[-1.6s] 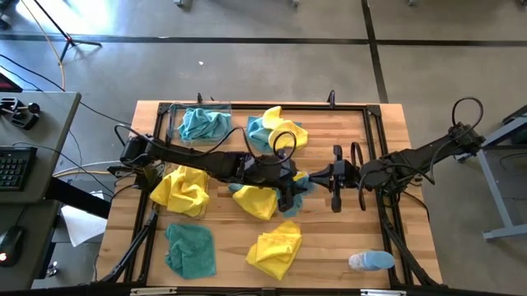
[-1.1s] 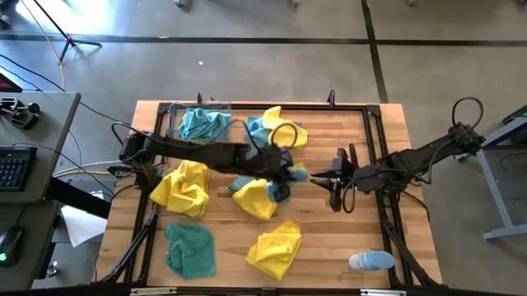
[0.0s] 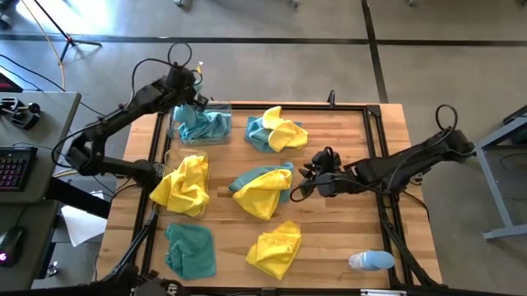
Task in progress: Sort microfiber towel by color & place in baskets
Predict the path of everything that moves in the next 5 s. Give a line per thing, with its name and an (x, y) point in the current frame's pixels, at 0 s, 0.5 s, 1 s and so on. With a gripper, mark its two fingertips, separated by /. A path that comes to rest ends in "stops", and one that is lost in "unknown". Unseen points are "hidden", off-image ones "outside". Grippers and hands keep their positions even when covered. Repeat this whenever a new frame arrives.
light teal microfiber towel: (188, 112) (188, 121) (187, 127) (187, 129) (187, 129) (186, 129) (188, 129) stops
robot's left gripper: (191, 92)/(192, 92) (189, 114)/(190, 115) (187, 119)/(189, 120) (185, 121)/(186, 124) (183, 112)/(186, 119) (182, 119)/(185, 127) (187, 131)/(189, 139) (186, 129)/(189, 136) (183, 126)/(185, 133) (185, 119)/(189, 126) (184, 120)/(190, 126)
robot's right gripper: (299, 170)/(304, 166) (299, 164)/(304, 160) stops

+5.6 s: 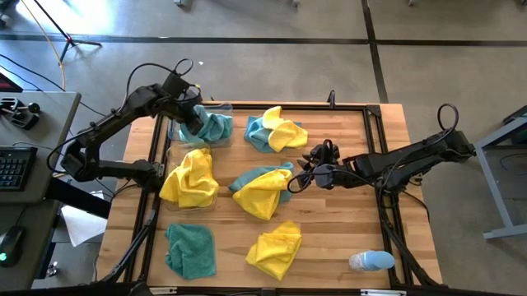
robot's left gripper: (195, 119)/(201, 124) (194, 116)/(200, 123) (196, 120)/(206, 130) (195, 103)/(208, 111) (202, 128)/(216, 136) (187, 119)/(204, 124) (193, 132)/(208, 136) (189, 116)/(205, 119) (192, 115)/(209, 116) (198, 129)/(214, 132) (198, 125)/(214, 128)

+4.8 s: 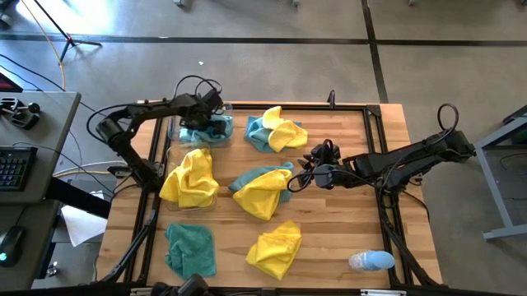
robot's left gripper: (199, 130)/(214, 133) (194, 115)/(211, 116) (214, 129)/(230, 133) (238, 158)/(254, 167) (253, 176)/(265, 193) (258, 179)/(265, 197) (258, 179)/(262, 188) (261, 180)/(261, 180) (268, 175)/(270, 181) (256, 189)/(257, 196) (250, 186)/(250, 186)
robot's right gripper: (299, 161)/(304, 157) (299, 161)/(304, 157) (300, 161)/(305, 157) (299, 168)/(303, 163) (304, 179)/(307, 174) (309, 187)/(312, 182) (309, 190)/(313, 184) (309, 183)/(312, 177) stops

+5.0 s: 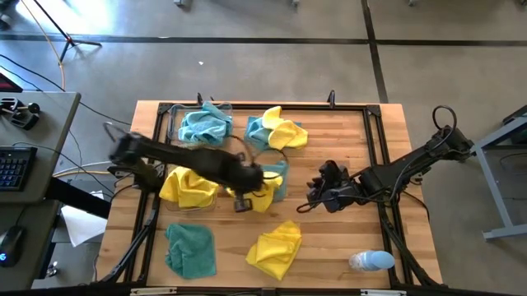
yellow microfiber towel: (254, 190) (212, 179) (184, 167) (187, 170) (190, 173) (193, 177) stops
robot's left gripper: (250, 186)/(250, 186) (203, 167)/(203, 167) (169, 153)/(169, 153) (156, 152)/(156, 152) (190, 184)/(190, 184) (202, 192)/(202, 192) (202, 195)/(202, 195) (205, 193)/(208, 198) (200, 186)/(203, 193) (201, 180)/(203, 188) (177, 179)/(179, 187)

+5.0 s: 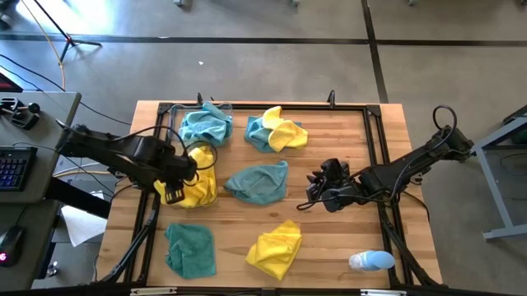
robot's left gripper: (177, 179)/(179, 187) (183, 182)/(184, 190) (182, 185)/(183, 192) (182, 183)/(184, 190) (181, 172)/(184, 179) (194, 169)/(197, 176) (198, 175)/(200, 183) (200, 180)/(203, 187) (199, 174)/(202, 181) (208, 179)/(211, 186) (211, 195)/(216, 201)

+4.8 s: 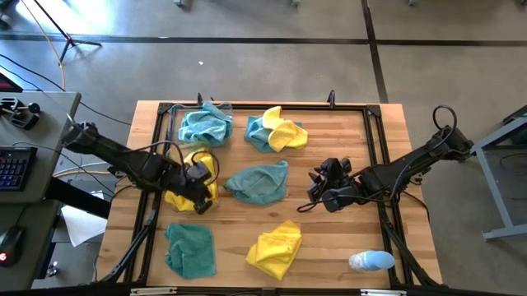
green-teal microfiber towel: (190, 251) (190, 251) (190, 251) (190, 252) (190, 252) (223, 227) (255, 202) (234, 131) (198, 111) (189, 122) (189, 124)
robot's left gripper: (207, 189)/(211, 195) (206, 203)/(213, 208) (192, 233)/(200, 235) (195, 251)/(203, 253) (194, 257)/(199, 259) (219, 254)/(220, 254) (245, 199)/(245, 199) (226, 113)/(226, 113) (184, 97)/(184, 97) (181, 118)/(181, 118) (182, 128)/(182, 128)
robot's right gripper: (309, 173)/(314, 170) (317, 177)/(322, 173) (318, 183)/(323, 178) (318, 184)/(323, 179) (318, 184)/(323, 179) (318, 184)/(323, 179) (317, 185)/(321, 179) (316, 184)/(320, 179) (315, 176)/(320, 173) stops

